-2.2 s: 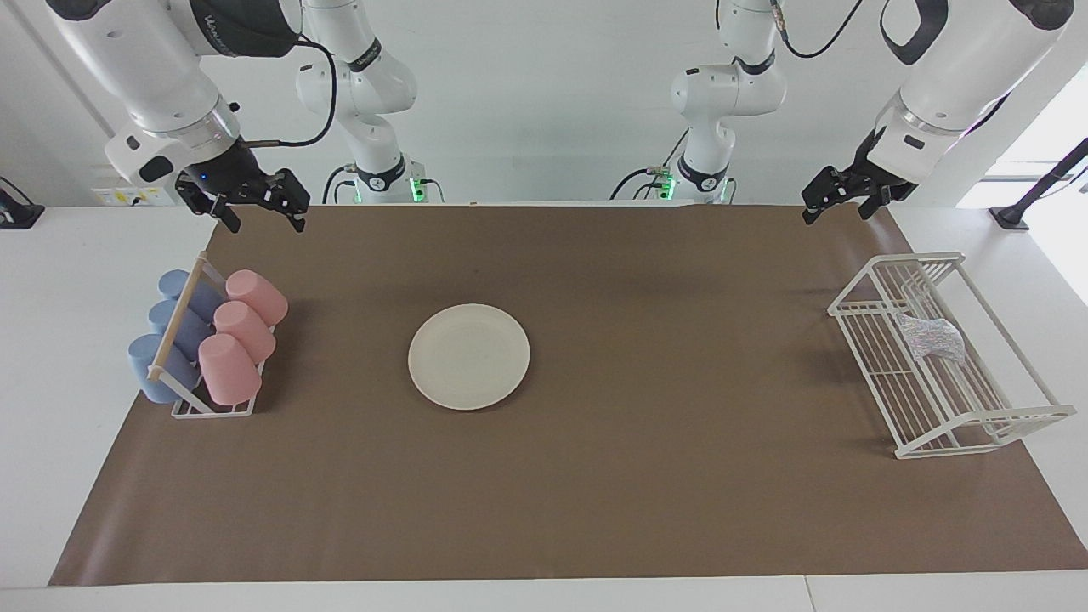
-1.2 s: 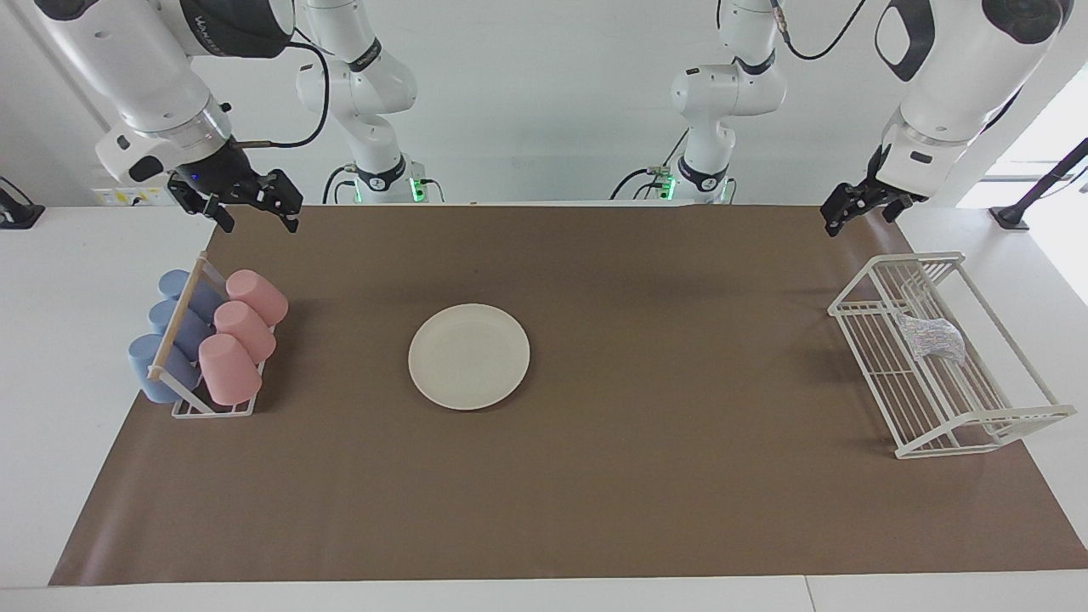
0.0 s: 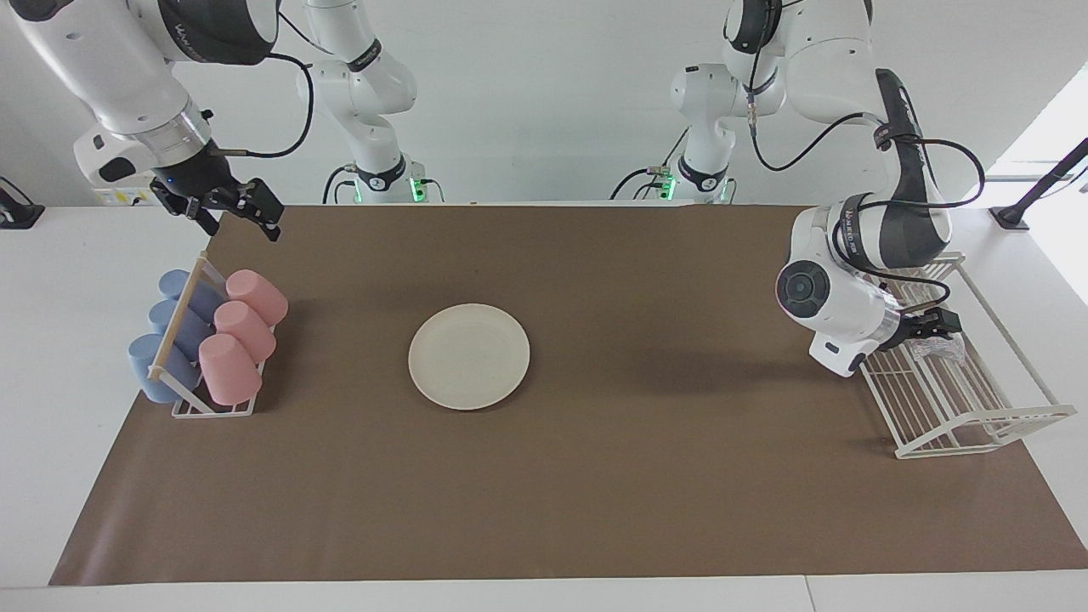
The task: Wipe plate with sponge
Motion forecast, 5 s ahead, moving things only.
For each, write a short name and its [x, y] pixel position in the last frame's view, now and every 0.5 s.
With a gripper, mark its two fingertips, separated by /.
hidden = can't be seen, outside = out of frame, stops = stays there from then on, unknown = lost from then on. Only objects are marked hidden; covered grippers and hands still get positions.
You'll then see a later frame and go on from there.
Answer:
silver mesh sponge: [930, 337] [930, 337] [933, 338] [932, 337] [859, 285] [806, 247] [727, 223] [657, 187] [584, 159] [539, 148] [546, 146]
robot's left gripper: [890, 346]/[950, 333] [896, 349]/[953, 336] [921, 347]/[930, 345] [922, 345]/[926, 344] [862, 299]/[865, 298] [819, 251]/[822, 251] [743, 229]/[744, 230] [668, 192]/[668, 194] [597, 162]/[597, 165] [547, 147]/[547, 150] [557, 150]/[557, 153]
robot's right gripper: [217, 231]/[274, 237] [242, 225]/[291, 244] [285, 219]/[323, 244] [303, 214]/[335, 244] [352, 198]/[372, 235] [439, 174]/[453, 214] [450, 169]/[466, 208] [472, 157]/[493, 194] [481, 151]/[505, 187] [491, 147]/[509, 184] [508, 130]/[520, 169]

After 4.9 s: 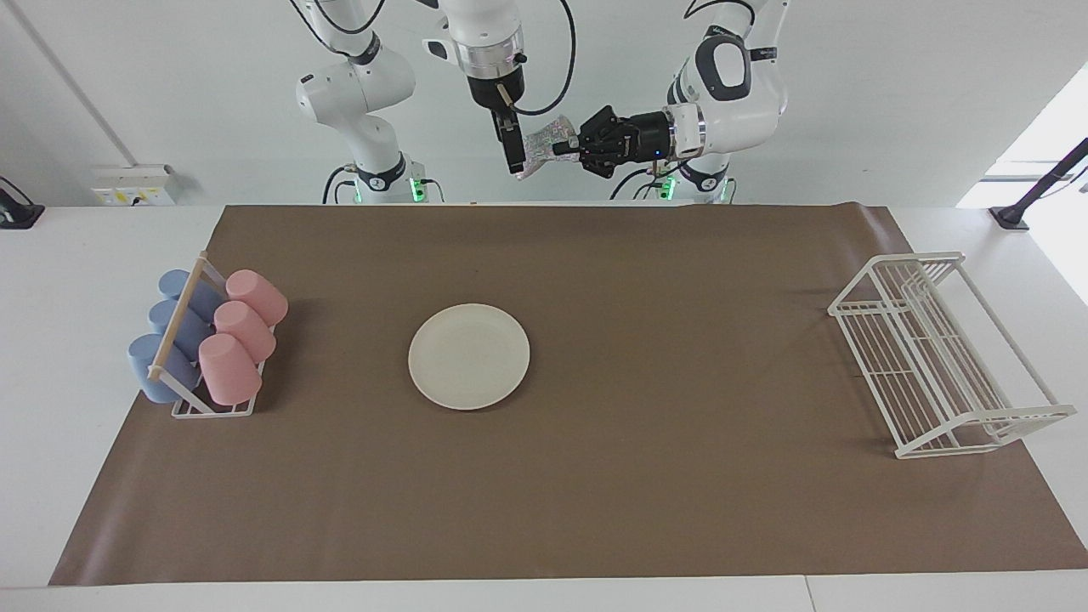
silver mesh sponge: [546, 146] [544, 148] [544, 148] [542, 146] [542, 144] [522, 176] [498, 255] [486, 330] [480, 347] [456, 355] [493, 345]
robot's left gripper: [556, 149]/[556, 152] [558, 150]/[558, 153] [558, 150]/[558, 153] [555, 149]/[555, 152] [555, 147]/[555, 151] [564, 129]/[563, 164] [572, 138]/[571, 176] [572, 156]/[576, 190] [576, 124]/[578, 163] [617, 124]/[622, 162] [640, 163]/[662, 192]
robot's right gripper: [504, 133]/[516, 172] [526, 132]/[538, 168] [532, 137]/[544, 171] [536, 152]/[543, 166] [539, 157]/[541, 162] [525, 180]/[527, 184] [509, 279]/[511, 283] [479, 347]/[481, 351] [475, 356]/[478, 360] [447, 366]/[449, 370] [487, 352]/[490, 356]

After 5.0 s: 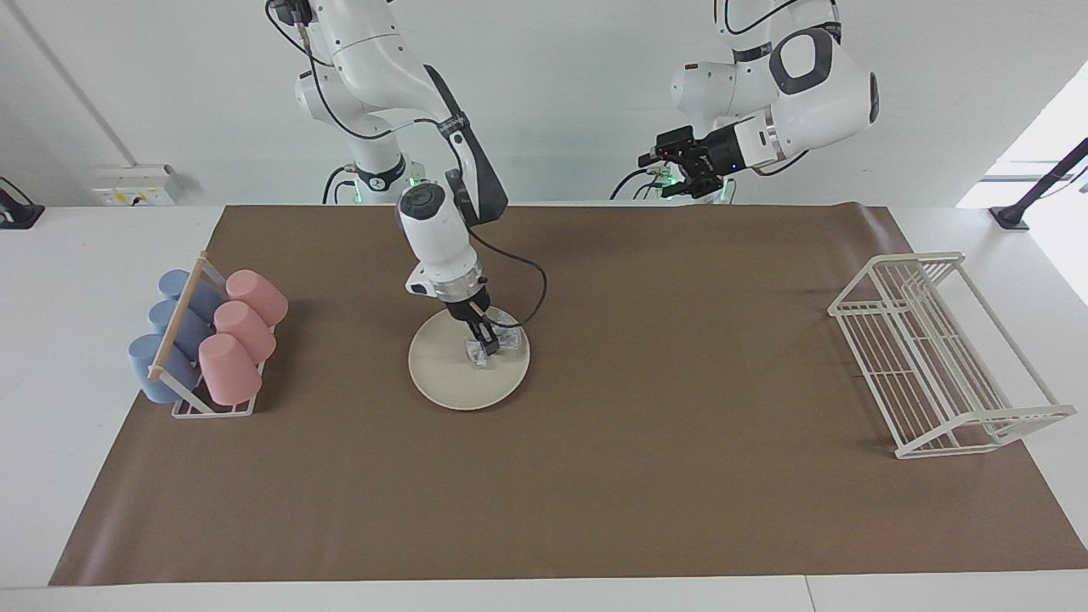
silver mesh sponge: [493, 345] [474, 351] [441, 364] [493, 347] [498, 338] [491, 262] [519, 190] [547, 164] stops
robot's left gripper: [641, 164]/[663, 192] [686, 198]/[723, 216] [722, 212]/[764, 224] [723, 213]/[765, 224] [725, 217]/[766, 225] [708, 216]/[744, 223] [663, 185]/[677, 204] [577, 165]/[593, 184] [559, 157]/[576, 175] [559, 164]/[564, 168] [562, 165]/[563, 166]
robot's right gripper: [488, 351]/[491, 355] [469, 361]/[472, 365] [431, 375]/[434, 378] [490, 354]/[493, 358] [494, 351]/[497, 354] [490, 273]/[493, 278] [502, 192]/[505, 197] [546, 177]/[548, 182] [545, 179]/[548, 184] stops

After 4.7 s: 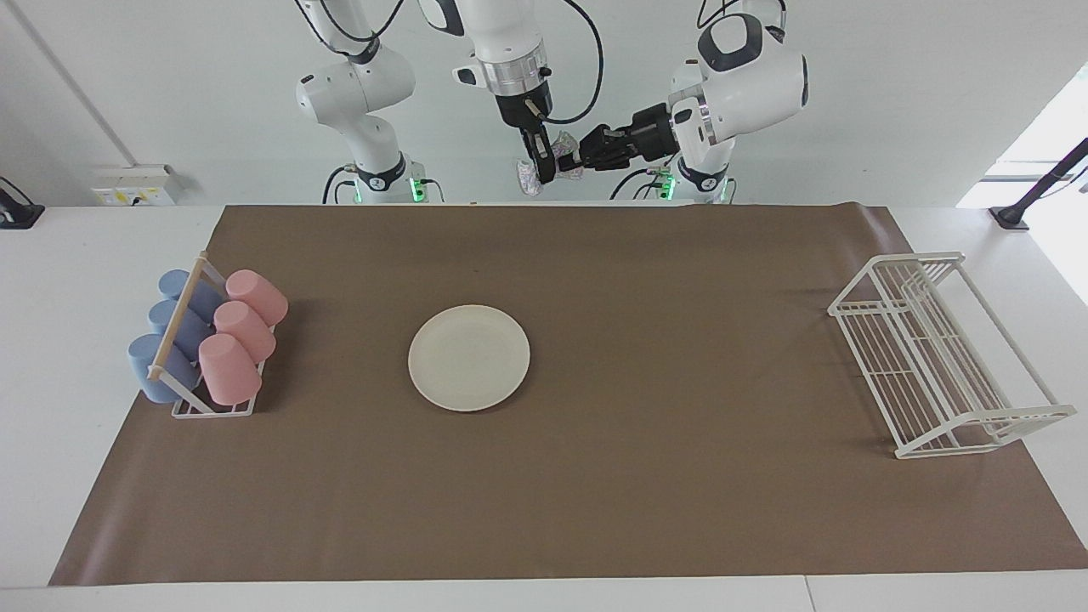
silver mesh sponge: [549, 163] [557, 166] [585, 188] [621, 207] [691, 221] [773, 239] [856, 269] [913, 302] [921, 318] stops
robot's left gripper: [562, 164]/[564, 166] [565, 166]/[567, 167] [588, 185]/[590, 186] [628, 202]/[630, 202] [696, 211]/[699, 210] [772, 225]/[776, 223] [848, 255]/[851, 252] [904, 298]/[907, 296] [909, 313]/[912, 311] [909, 319]/[919, 312] [890, 332]/[934, 300]
robot's right gripper: [546, 179]/[548, 184] [520, 178]/[533, 202] [429, 206]/[469, 226] [328, 234]/[380, 239] [268, 227]/[327, 222] [224, 222]/[284, 219] [234, 222]/[294, 220] [220, 219]/[282, 221] [221, 216]/[283, 218] stops

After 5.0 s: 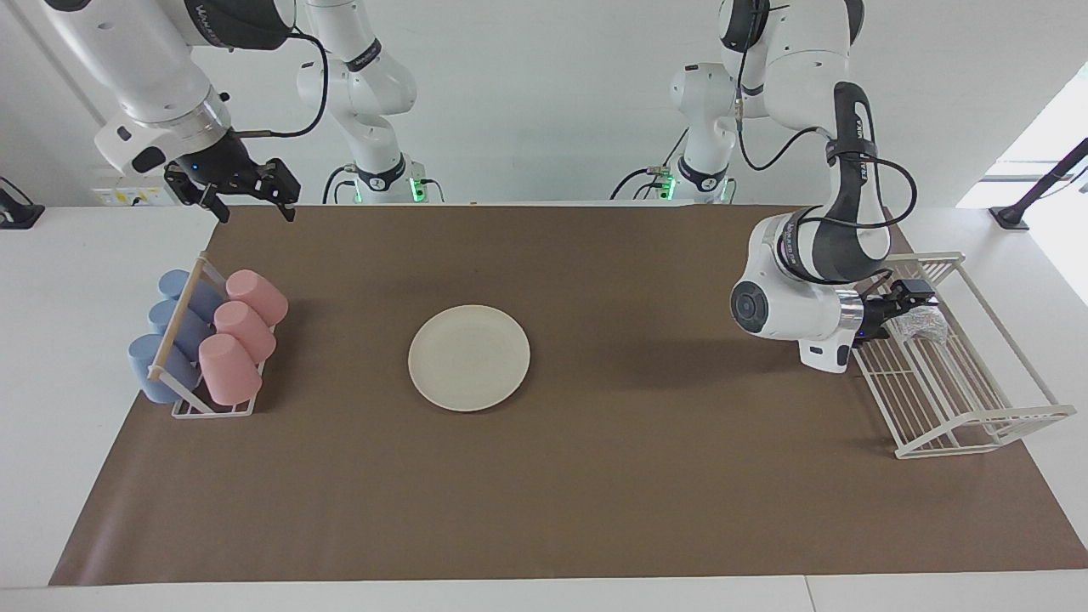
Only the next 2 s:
robot's left gripper: [890, 332]/[934, 300] [879, 333]/[923, 302] [875, 305]/[927, 269] [845, 262]/[894, 238] [812, 224]/[859, 211]

